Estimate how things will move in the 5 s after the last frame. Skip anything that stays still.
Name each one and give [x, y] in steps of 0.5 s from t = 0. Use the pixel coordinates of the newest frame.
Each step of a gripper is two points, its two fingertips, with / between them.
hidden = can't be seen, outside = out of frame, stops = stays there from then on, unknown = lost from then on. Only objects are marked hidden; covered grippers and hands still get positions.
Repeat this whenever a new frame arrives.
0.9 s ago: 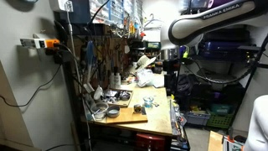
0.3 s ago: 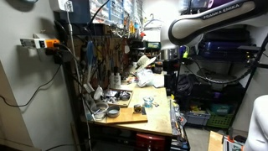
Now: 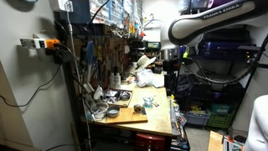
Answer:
black and yellow tape measure: [137, 109] [137, 109] [137, 109] [137, 109] [137, 109] [137, 109] [137, 109] [138, 108] [148, 101] [163, 91] [178, 94]
gripper: [173, 91]/[170, 96] [170, 89]/[167, 95] [158, 88]/[158, 95] [150, 93]/[151, 100] [143, 98]/[144, 105] [139, 100]/[140, 108] [136, 105]/[137, 109] [136, 106]/[136, 107] [144, 100]/[144, 102] [163, 87]/[162, 88] [178, 91]/[178, 92]

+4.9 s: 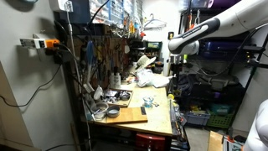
black and yellow tape measure: [176, 92] [187, 102] [188, 106] [186, 112] [183, 118] [180, 123] [180, 127] [182, 128] stops
gripper: [176, 89]/[176, 90] [187, 100]/[186, 100] [187, 102]/[186, 102] [187, 110]/[186, 110] [182, 116]/[182, 116] [179, 120]/[179, 121] [179, 123]/[179, 124] [182, 125]/[182, 125] [179, 125]/[179, 125] [179, 125]/[179, 126] [178, 118]/[178, 121]

